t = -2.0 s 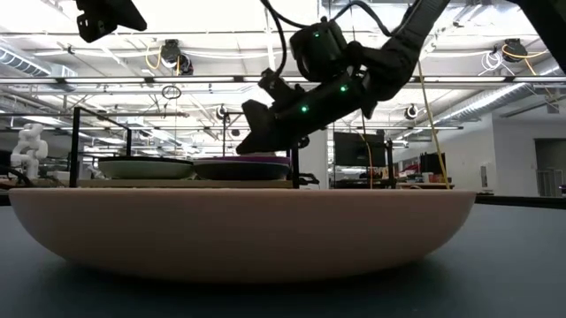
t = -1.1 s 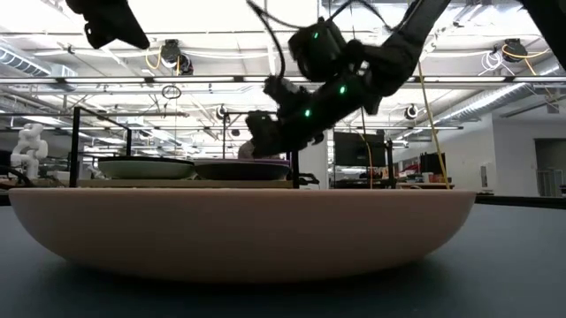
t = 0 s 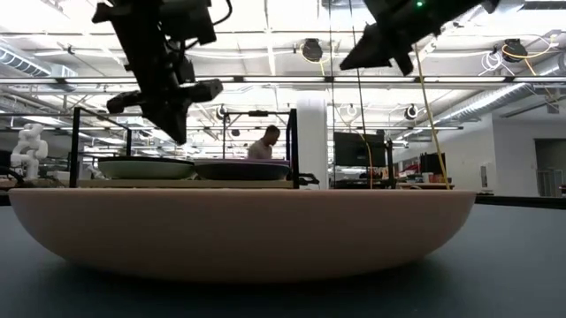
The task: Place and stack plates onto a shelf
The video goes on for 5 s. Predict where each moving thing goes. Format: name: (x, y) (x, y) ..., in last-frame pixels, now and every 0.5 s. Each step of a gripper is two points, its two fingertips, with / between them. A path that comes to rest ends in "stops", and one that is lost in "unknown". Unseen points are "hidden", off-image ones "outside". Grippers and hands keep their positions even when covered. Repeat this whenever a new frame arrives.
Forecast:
robot's left gripper: (184, 143)/(185, 143) (184, 149)/(186, 149) (191, 161)/(192, 161) (185, 128)/(187, 128) (163, 105)/(164, 104) (111, 120)/(112, 119) (99, 127)/(113, 121) (53, 134)/(96, 130) (42, 152)/(86, 149) (47, 153)/(105, 149) (44, 178)/(104, 170)
robot's right gripper: (342, 67)/(342, 67) (347, 65)/(347, 65) (347, 64)/(347, 64) (347, 63)/(347, 63) (358, 46)/(358, 46) (387, 49)/(387, 49) (408, 50)/(408, 50) (412, 47)/(412, 47) (412, 46)/(412, 46) (414, 49)/(414, 49) (412, 45)/(412, 45)

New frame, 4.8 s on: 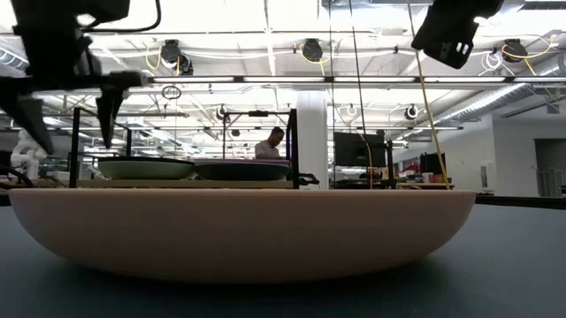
purple plate: hidden hidden hidden hidden hidden (166, 195) (168, 185) (182, 151) (202, 107) (210, 65) (201, 32)
robot's left gripper: (51, 155)/(108, 150) (40, 188)/(101, 179) (29, 196)/(92, 190) (23, 217)/(87, 208) (60, 211)/(81, 207) (97, 199)/(98, 199) (101, 188)/(103, 187) (119, 166)/(120, 165) (143, 132)/(144, 131) (162, 95)/(163, 94) (158, 70)/(159, 69)
robot's right gripper: (414, 48)/(414, 48) (411, 45)/(411, 45) (411, 45)/(411, 45) (411, 45)/(411, 45) (412, 45)/(412, 45) (412, 45)/(412, 45) (414, 48)/(414, 48) (424, 59)/(424, 59) (431, 56)/(431, 56) (454, 51)/(454, 51) (471, 41)/(471, 41)

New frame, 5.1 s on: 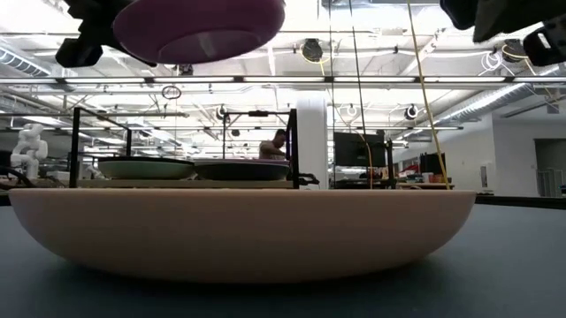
purple plate: (199, 26) (212, 36) (202, 50) (180, 71) (186, 66) (191, 70) (182, 98) (173, 126) (163, 141) (152, 147) (148, 154)
robot's left gripper: (158, 65)/(159, 64) (167, 68)/(168, 67) (167, 53)/(168, 52) (136, 74)/(137, 73) (146, 61)/(147, 61) (164, 75)/(165, 74) (149, 110)/(150, 109) (132, 128)/(135, 127) (120, 130)/(123, 129) (115, 131)/(125, 129) (118, 131)/(135, 129)
robot's right gripper: (479, 43)/(479, 43) (495, 56)/(495, 56) (496, 58)/(496, 58) (495, 58)/(495, 58) (497, 73)/(497, 73) (482, 70)/(482, 70) (490, 54)/(490, 54) stops

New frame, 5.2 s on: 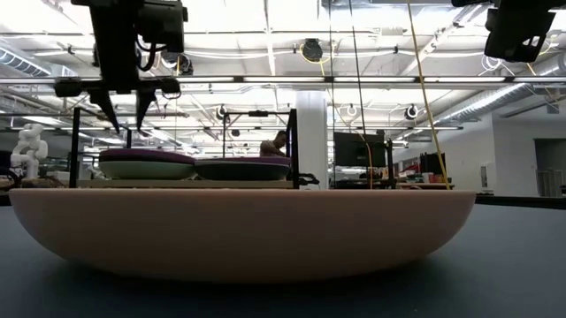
robot's left gripper: (119, 133)/(137, 131) (159, 127)/(174, 123) (158, 141)/(170, 139) (148, 142)/(148, 142) (133, 149)/(133, 149) (141, 141)/(142, 141) (164, 94)/(164, 93) (165, 15)/(165, 14) (165, 16)/(165, 15) (124, 8)/(124, 8) (123, 24)/(123, 24)
robot's right gripper: (491, 53)/(491, 53) (480, 54)/(480, 54) (471, 38)/(471, 38) (497, 12)/(497, 12) (497, 12)/(497, 12) (497, 12)/(497, 12) (464, 48)/(464, 48) (414, 40)/(414, 40) (383, 69)/(387, 75) (329, 54)/(360, 96) (349, 99)/(388, 147)

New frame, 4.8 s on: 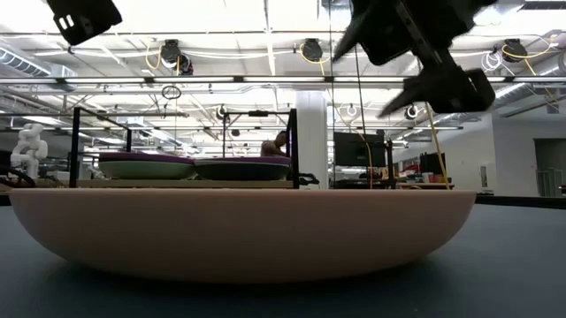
pink plate: (242, 233) (242, 233) (242, 233) (242, 233) (237, 233) (220, 121) (244, 28) (261, 17) (270, 11) (254, 15) (235, 24)
robot's left gripper: (119, 22)/(119, 21) (120, 22)/(120, 22) (105, 21)/(105, 21) (103, 28)/(103, 28) (107, 31)/(106, 31) (106, 32)/(106, 31) (110, 17)/(110, 16) (113, 16)/(113, 15) (123, 16)/(123, 15) (128, 27)/(128, 27) (128, 26)/(128, 26)
robot's right gripper: (341, 64)/(380, 117) (344, 146)/(385, 188) (357, 173)/(387, 199) (362, 177)/(382, 195) (351, 206)/(369, 223) (347, 193)/(348, 194) (320, 93)/(320, 93) (323, 61)/(323, 61) (313, 34)/(313, 34) (293, 38)/(293, 38) (271, 45)/(271, 45)

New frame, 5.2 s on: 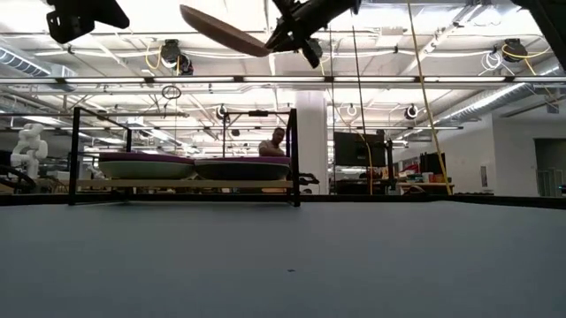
pink plate: (225, 31) (226, 81) (229, 117) (236, 132) (243, 138) (243, 149) (243, 158) stops
robot's left gripper: (128, 26)/(128, 25) (128, 26)/(128, 25) (128, 26)/(128, 25) (135, 31)/(135, 30) (135, 30)/(135, 30) (135, 30)/(135, 30) (135, 32)/(135, 31) (138, 42)/(140, 39) (136, 44)/(138, 37) (126, 44)/(126, 36) (114, 34)/(114, 25)
robot's right gripper: (262, 52)/(262, 52) (259, 92)/(259, 92) (259, 115)/(259, 115) (264, 125)/(264, 125) (265, 126)/(265, 126) (262, 124)/(264, 125) (263, 98)/(268, 100) (284, 22)/(287, 31) outside outside/(443, 16) outside

